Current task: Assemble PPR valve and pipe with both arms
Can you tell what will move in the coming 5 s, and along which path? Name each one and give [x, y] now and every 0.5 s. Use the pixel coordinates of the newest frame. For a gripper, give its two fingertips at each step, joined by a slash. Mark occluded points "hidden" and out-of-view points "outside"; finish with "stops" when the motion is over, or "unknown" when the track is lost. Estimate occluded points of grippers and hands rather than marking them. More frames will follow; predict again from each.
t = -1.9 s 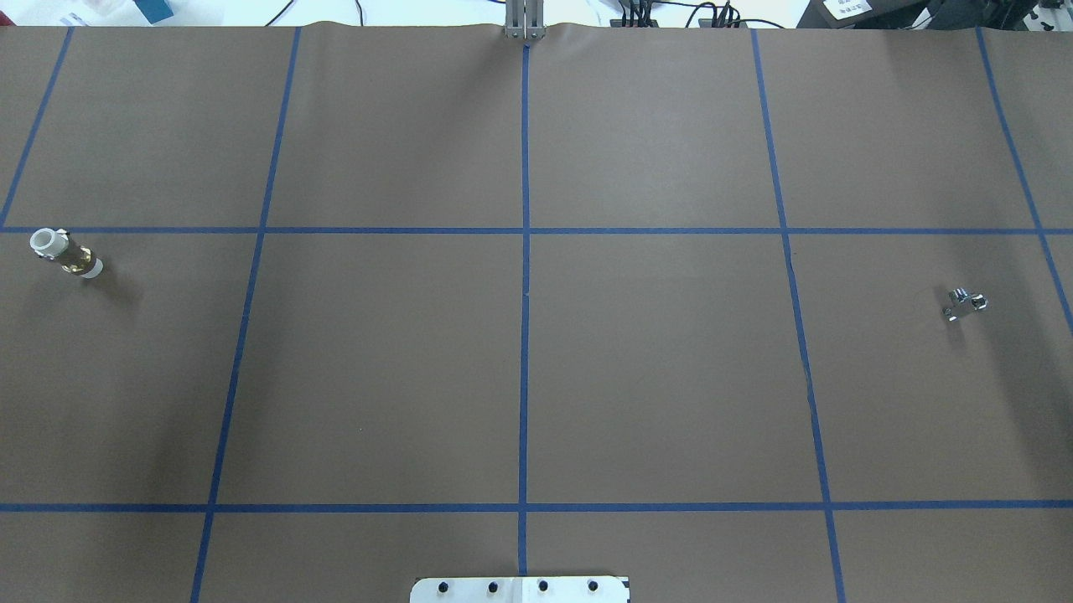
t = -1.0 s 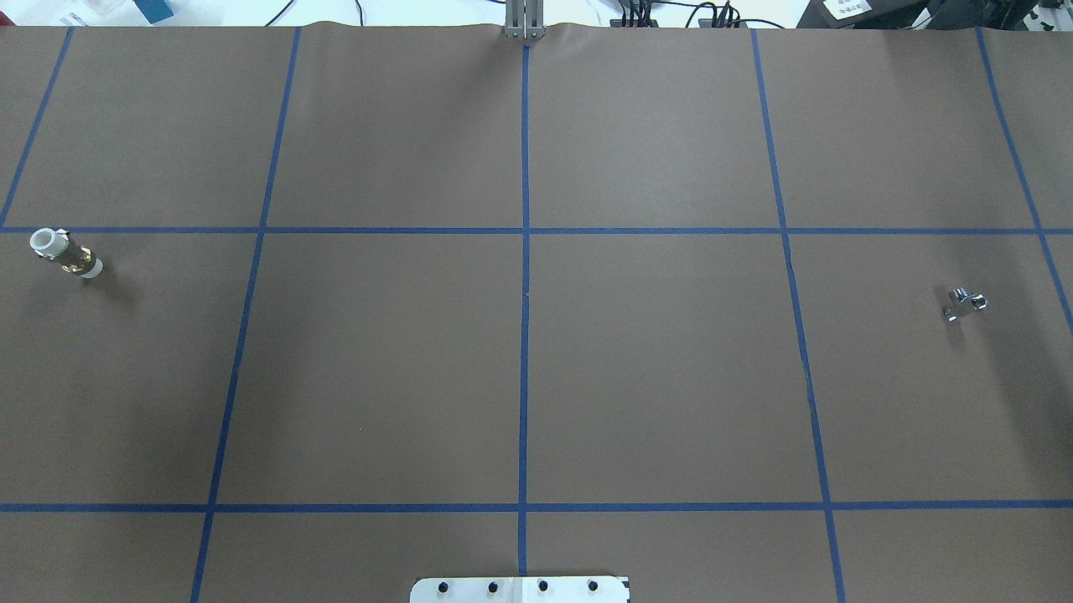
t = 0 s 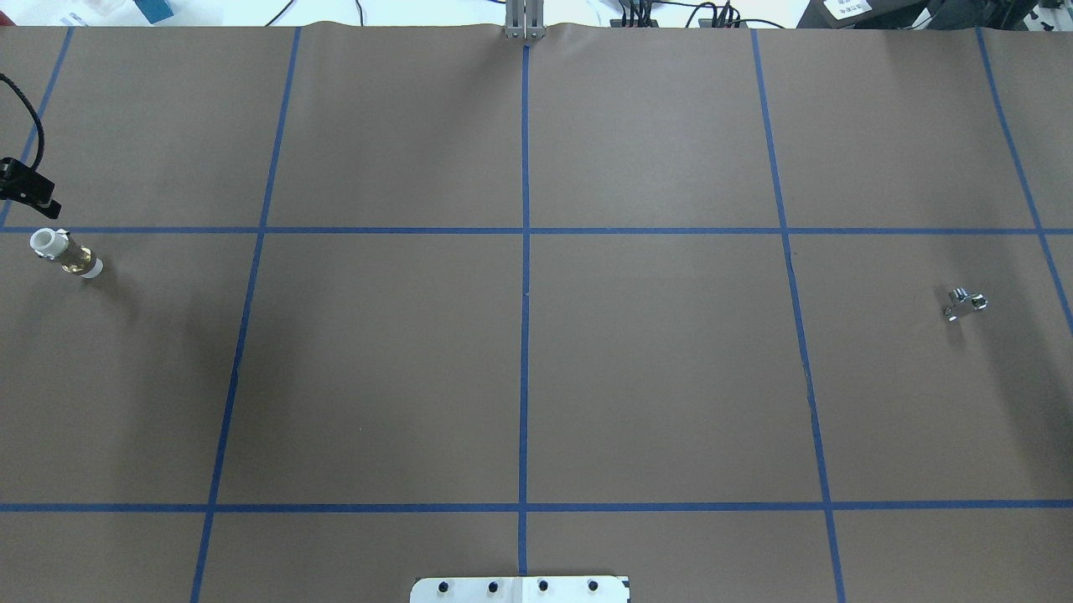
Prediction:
white and brass PPR valve: [67, 253] [67, 253] [67, 253] [67, 253] [69, 251] [87, 230] [177, 205] [365, 202] [505, 229] [524, 255] [530, 271]
robot's left gripper: outside/[53, 214] [17, 231]/[80, 233] [23, 239]/[86, 243] [24, 245]/[87, 249] [42, 249]/[79, 252] [58, 233]/[89, 235] [148, 190]/[183, 194] [405, 202]/[440, 202] [489, 225]/[519, 225] [504, 254]/[534, 255] [508, 267]/[538, 268]

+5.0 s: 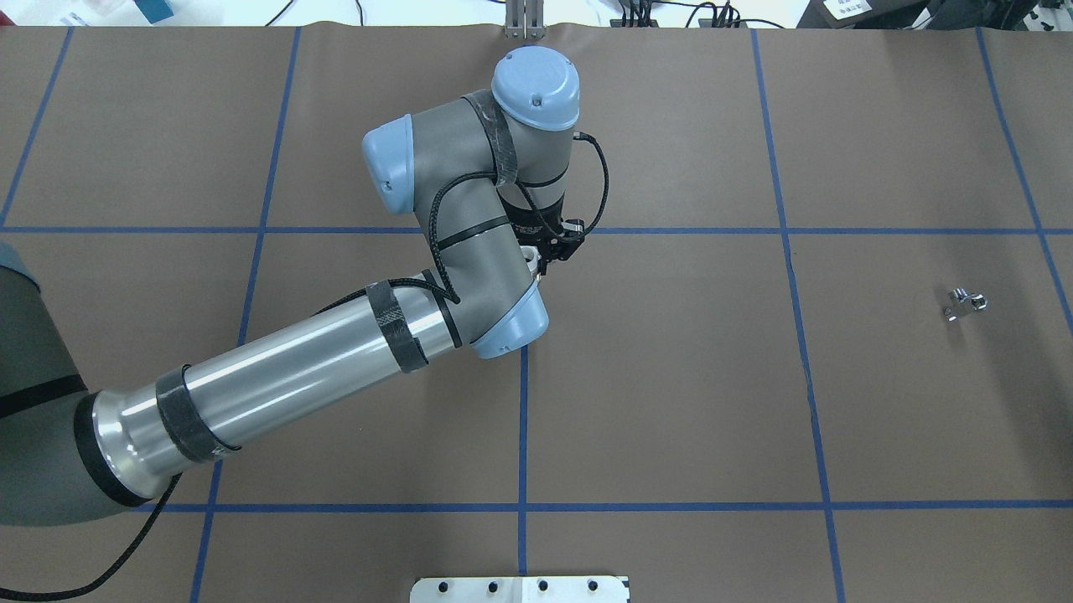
small chrome pipe fitting: [964, 305] [964, 305] [964, 305] [964, 305] [964, 305] [964, 305] [964, 305] [964, 305] [961, 306] [951, 268] [869, 179]
robot's left gripper: [509, 267]/[539, 269] [511, 276]/[542, 278] [500, 263]/[563, 265] [429, 204]/[500, 203] [280, 195]/[354, 202] [256, 197]/[333, 204] [259, 197]/[336, 204] [263, 199]/[339, 206] [263, 199]/[340, 206] [262, 199]/[338, 206] [216, 201]/[290, 217]
robot's right gripper: outside outside outside outside [991, 254]/[1051, 244] [958, 292]/[1015, 277] [942, 312]/[996, 296] [945, 315]/[986, 302] [952, 312]/[968, 307] [945, 282]/[961, 278] [855, 183]/[874, 182]

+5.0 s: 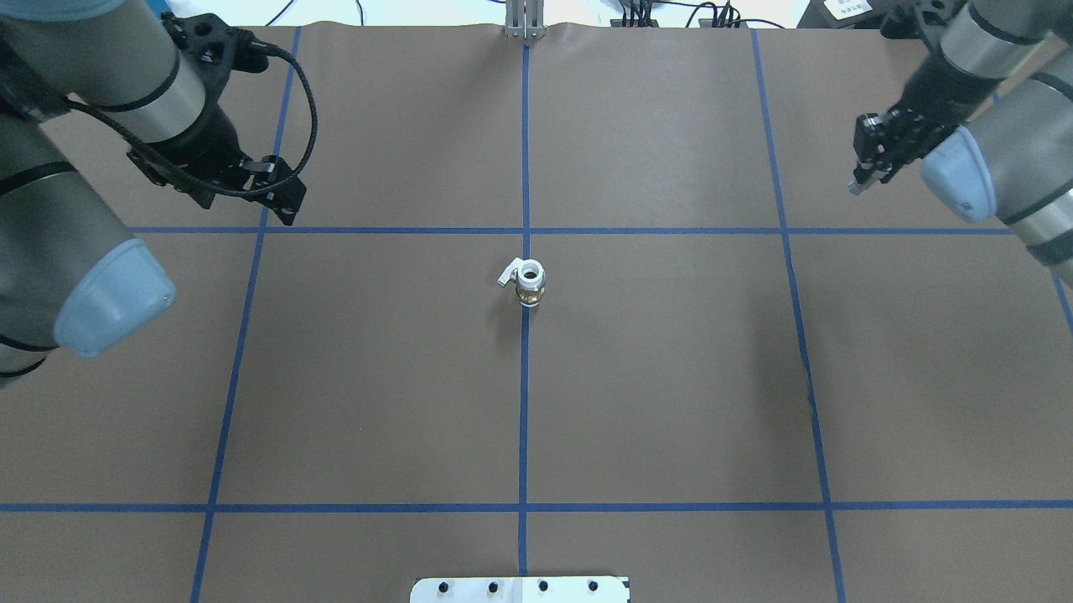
small chrome pipe fitting: [867, 176] [664, 174] [565, 202] [521, 222] [520, 231] [521, 237] [521, 240] [521, 243] [521, 246] stops
robot's left gripper: [212, 201]/[287, 217] [90, 181]/[163, 208] [76, 187]/[148, 213] [82, 187]/[153, 213] [85, 187]/[157, 212] [89, 185]/[160, 210] stops
robot's right gripper: [851, 181]/[870, 181] [652, 173]/[673, 177] [526, 211]/[548, 216] [510, 236]/[531, 239] [513, 243]/[534, 246] [514, 251]/[534, 254] [516, 252]/[536, 256] [517, 255]/[537, 258] stops

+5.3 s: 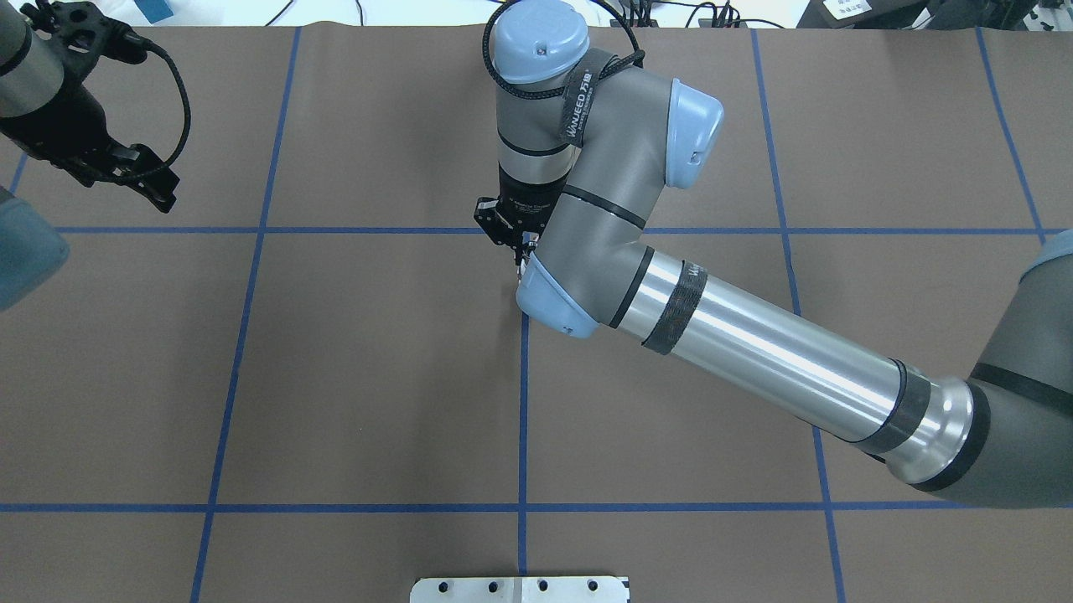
robot's left gripper: [96, 181]/[167, 205] [96, 181]/[167, 205] [96, 180]/[168, 204] [101, 178]/[173, 201] [102, 177]/[173, 200] [98, 175]/[170, 199] outside/[67, 168] outside outside outside outside
robot's right gripper: [521, 262]/[541, 265] [521, 262]/[541, 265] [522, 262]/[542, 265] [513, 260]/[552, 266] [497, 248]/[563, 259] [524, 190]/[597, 206] [774, 147]/[852, 146] outside outside outside outside

